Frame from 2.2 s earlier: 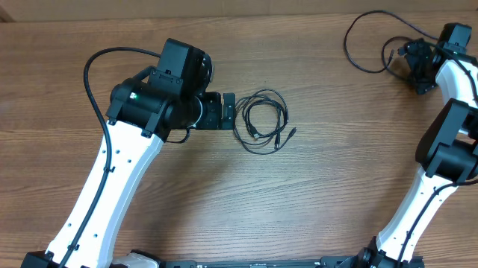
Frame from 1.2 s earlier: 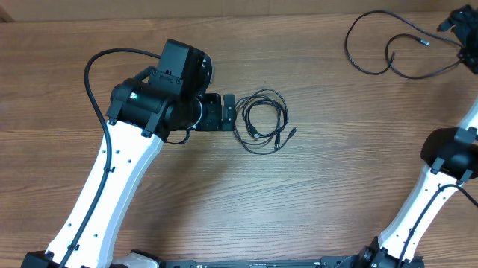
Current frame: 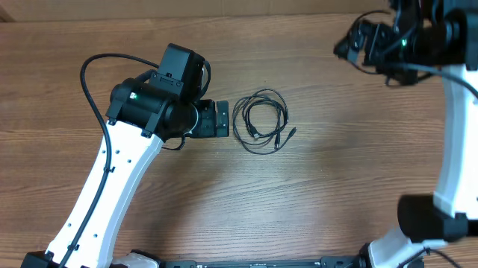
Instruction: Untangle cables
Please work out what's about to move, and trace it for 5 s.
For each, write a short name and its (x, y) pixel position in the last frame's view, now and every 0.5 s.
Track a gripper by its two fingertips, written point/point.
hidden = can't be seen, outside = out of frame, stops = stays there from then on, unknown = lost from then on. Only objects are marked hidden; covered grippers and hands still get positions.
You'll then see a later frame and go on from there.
thin black cable: (263, 125) (263, 125) (263, 125) (263, 125) (263, 125) (263, 125) (263, 125) (263, 125) (266, 119) (269, 112) (271, 100)
robot's left gripper: (184, 126)/(225, 124) (186, 125)/(227, 122) (192, 128)/(231, 125) (195, 121)/(233, 118) (195, 123)/(233, 120) stops
robot's right gripper: (339, 57)/(377, 71) (312, 90)/(345, 102) (272, 103)/(295, 106) (269, 95)/(289, 98) (271, 100)/(287, 103) (272, 111)/(283, 114) (271, 114)/(283, 116) (274, 115)/(281, 116) (277, 116)/(277, 116) (273, 106)/(273, 106) (276, 90)/(276, 90)

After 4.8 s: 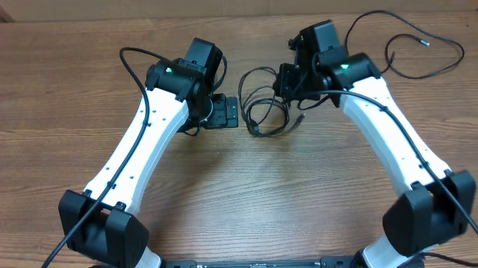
thin black cable: (269, 102) (274, 98) (338, 103) (352, 120) (357, 127) stops
coiled black cable: (267, 113) (266, 113) (266, 113) (266, 113) (266, 113) (266, 113) (260, 113) (245, 111) (231, 110) stops
robot's right gripper: (277, 88)/(277, 88) (287, 81)/(287, 81) (368, 89)/(368, 89) (369, 92)/(380, 99) (358, 83)/(385, 100) (294, 89)/(321, 98) (273, 108)/(297, 114) (275, 117)/(283, 119) (250, 116)/(255, 117) (253, 116)/(280, 122) (302, 115)/(330, 124)

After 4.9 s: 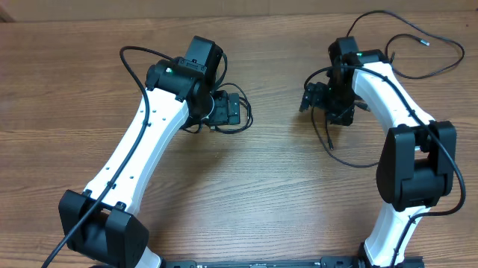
thin black cable: (358, 129) (356, 129) (355, 130) (337, 114) (309, 80) (357, 109) (341, 109) (366, 116) (390, 123) (409, 128) (409, 128)
robot's right gripper: (302, 111)/(330, 121) (308, 127)/(323, 131) (304, 128)/(312, 130) (310, 113)/(310, 113) (343, 70)/(343, 70) (363, 70)/(363, 70) (354, 71)/(354, 71) (453, 67)/(453, 67) outside outside (385, 77)/(412, 102)

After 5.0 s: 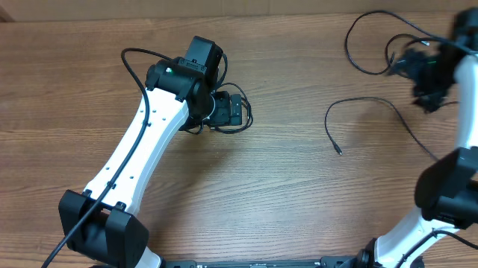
thin black cable: (409, 128) (409, 128) (409, 128) (410, 127) (411, 125) (412, 124) (412, 124) (412, 124) (412, 124) (414, 122) (417, 120)
robot's right gripper: (385, 77)/(412, 102) (319, 111)/(343, 119) (318, 127)/(332, 131) (331, 130)/(331, 130) (350, 93)/(350, 93) (380, 92)/(382, 93) (337, 102)/(349, 105) (332, 117)/(339, 119) (332, 121)/(336, 122) (350, 116)/(350, 116) (359, 102)/(361, 102)

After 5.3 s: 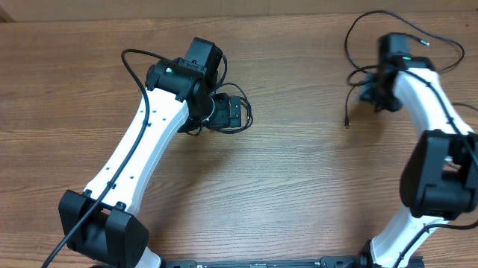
thin black cable: (417, 119) (417, 119) (417, 119) (417, 119) (417, 119) (415, 114) (413, 110) (410, 106) (406, 109) (413, 111) (417, 113)
robot's right gripper: (369, 97)/(384, 103) (426, 98)/(441, 112) (439, 99)/(452, 114) (439, 98)/(450, 111) (437, 108)/(441, 113) (462, 90)/(462, 90) (431, 87)/(431, 87) (385, 97)/(385, 97) (369, 98)/(373, 100) (363, 91)/(388, 103) (386, 91)/(412, 109)

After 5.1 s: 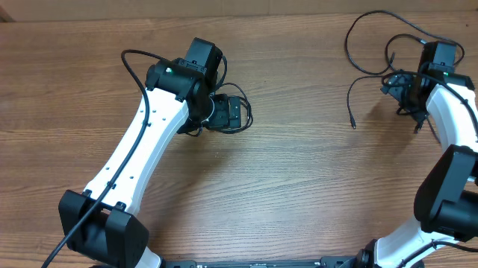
robot's right gripper: (388, 90)/(410, 108) (339, 92)/(358, 100) (339, 103)/(353, 108) (345, 111)/(346, 111) (370, 132)/(370, 132) (386, 124)/(409, 138) (445, 123)/(458, 146) (451, 138)/(460, 160) (450, 144)/(455, 157) (450, 143)/(455, 156) (453, 133)/(456, 138)

